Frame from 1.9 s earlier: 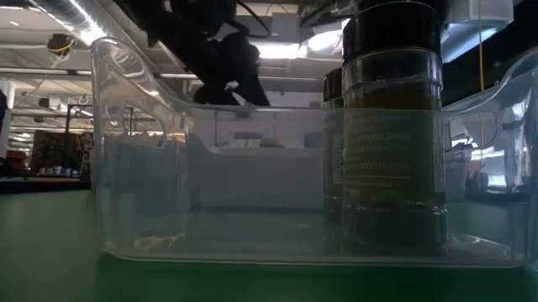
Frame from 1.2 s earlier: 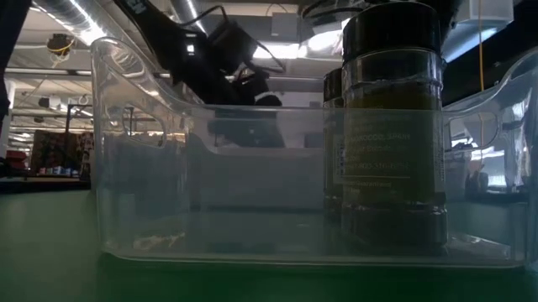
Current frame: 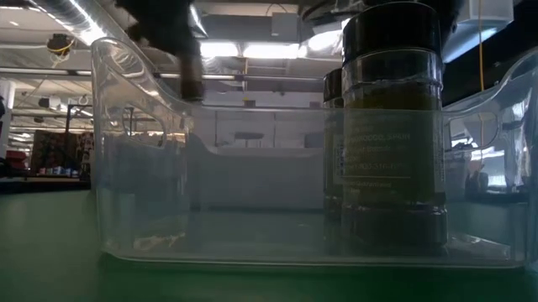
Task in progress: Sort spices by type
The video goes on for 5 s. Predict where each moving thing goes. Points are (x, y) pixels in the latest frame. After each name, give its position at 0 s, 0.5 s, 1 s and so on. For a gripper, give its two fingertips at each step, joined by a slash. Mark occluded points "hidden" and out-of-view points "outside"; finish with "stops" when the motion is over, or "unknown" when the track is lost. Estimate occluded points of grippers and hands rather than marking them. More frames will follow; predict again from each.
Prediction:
small brown spice jar: (191, 72) (150, 101) (145, 134) (144, 142) (143, 149) (143, 154) hidden hidden hidden hidden hidden
robot's left gripper: (196, 60)/(206, 57) (147, 73)/(160, 75) (146, 110)/(160, 113) (137, 141)/(151, 146) (139, 138)/(154, 144) (139, 118)/(154, 124) (158, 104)/(167, 101) (165, 95)/(170, 90) stops
robot's right gripper: (389, 121)/(401, 117) (387, 123)/(400, 119) (387, 123)/(400, 120) (384, 122)/(398, 119) (382, 121)/(395, 119) (371, 117)/(386, 117) (382, 100)/(391, 112) outside outside outside outside

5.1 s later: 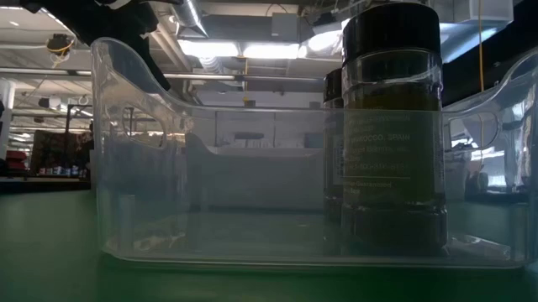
robot's left gripper: (165, 94)/(169, 89) (165, 94)/(169, 89) (165, 94)/(169, 89) (165, 94)/(169, 89) (165, 94)/(169, 89) (165, 95)/(169, 88) (165, 95)/(169, 89) (172, 87)/(172, 84) (167, 80)/(167, 79) (153, 107)/(152, 107) (151, 85)/(151, 85)
robot's right gripper: outside outside (429, 68)/(432, 78) (312, 76)/(318, 85) (311, 145)/(314, 145) (319, 160)/(321, 157) (316, 169)/(319, 165) (326, 80)/(325, 89) (359, 74)/(359, 74) (393, 84)/(392, 85) (427, 86)/(426, 87)

